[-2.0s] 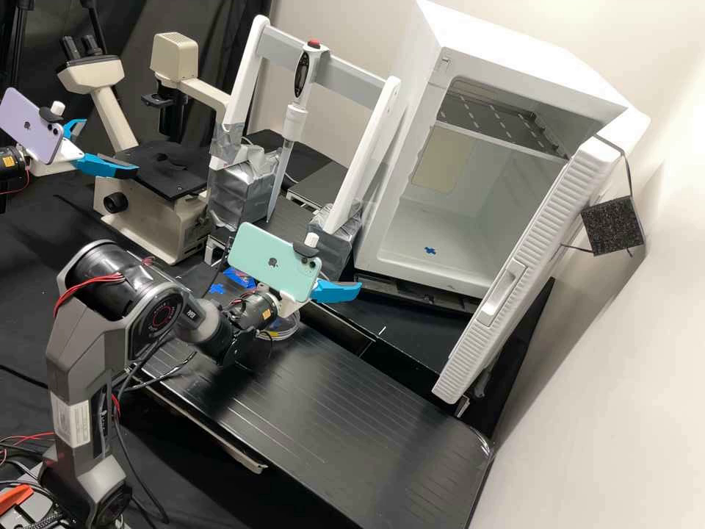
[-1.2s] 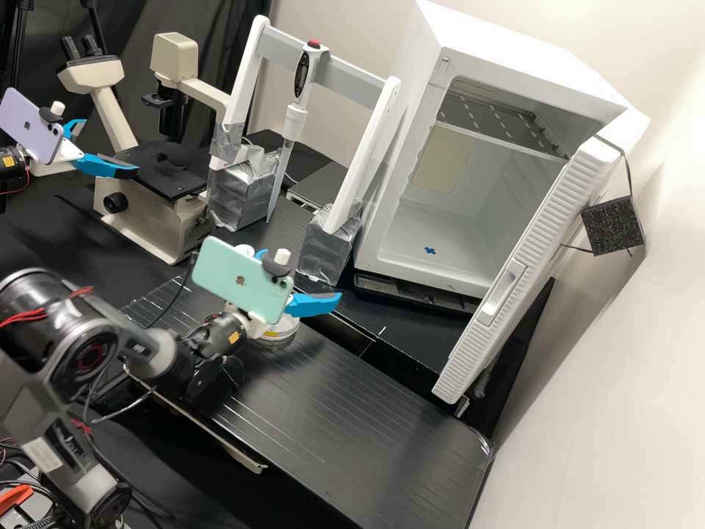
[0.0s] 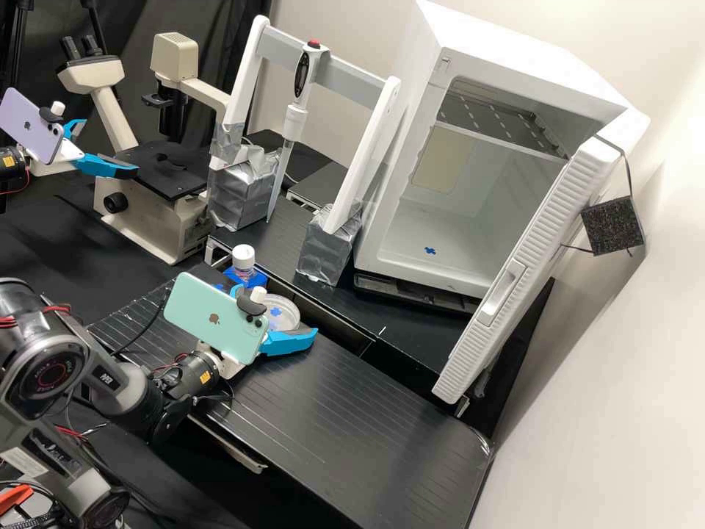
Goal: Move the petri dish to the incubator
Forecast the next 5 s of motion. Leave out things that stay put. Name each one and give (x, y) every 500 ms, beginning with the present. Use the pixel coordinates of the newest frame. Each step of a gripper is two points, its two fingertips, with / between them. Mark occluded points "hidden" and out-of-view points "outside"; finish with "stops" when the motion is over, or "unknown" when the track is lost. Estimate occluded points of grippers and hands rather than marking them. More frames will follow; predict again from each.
clear petri dish with blue mark: (275, 317) (281, 316) (288, 319) (293, 327) (297, 334) (297, 332) (297, 330) (296, 329) (293, 335) stops
robot's right gripper: (307, 327)/(256, 295) (310, 331)/(260, 297) (311, 331)/(262, 296) (318, 337)/(269, 299) (324, 344)/(274, 304) (327, 339)/(278, 303) (327, 342)/(276, 305) (330, 353)/(262, 303) (327, 361)/(257, 309) (327, 364)/(256, 314) (320, 361)/(269, 323)

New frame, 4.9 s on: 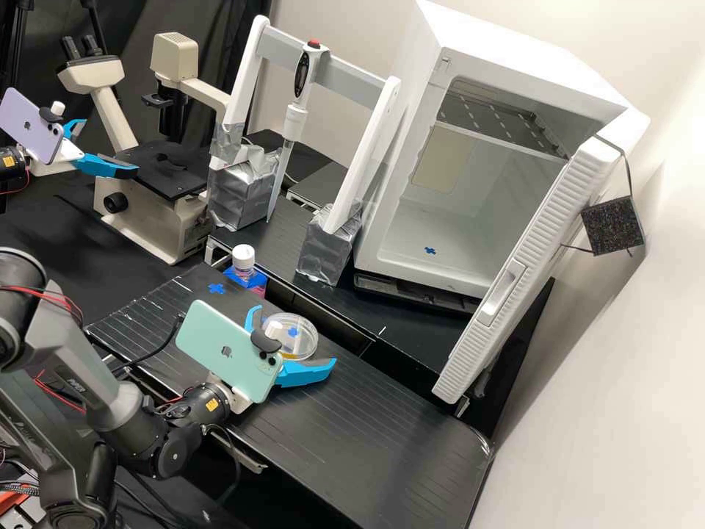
clear petri dish with blue mark: (292, 336) (296, 337) (300, 338) (303, 339) (307, 339) (312, 337) (333, 318) (401, 284) (452, 267) (451, 250) hidden
robot's right gripper: (320, 361)/(270, 324) (321, 363)/(271, 325) (322, 362)/(272, 324) (322, 360)/(272, 322) (329, 358)/(281, 316) (344, 365)/(297, 321) (355, 333)/(305, 290) (430, 301)/(387, 259) (477, 281)/(437, 243) (484, 262)/(441, 232) (474, 259)/(431, 231)

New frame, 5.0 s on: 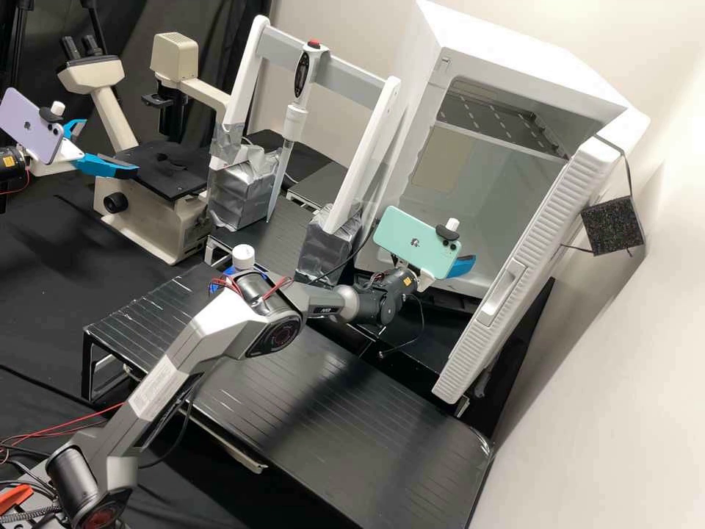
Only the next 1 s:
robot's right gripper: (474, 259)/(431, 231) (477, 270)/(417, 232) (475, 276)/(414, 237)

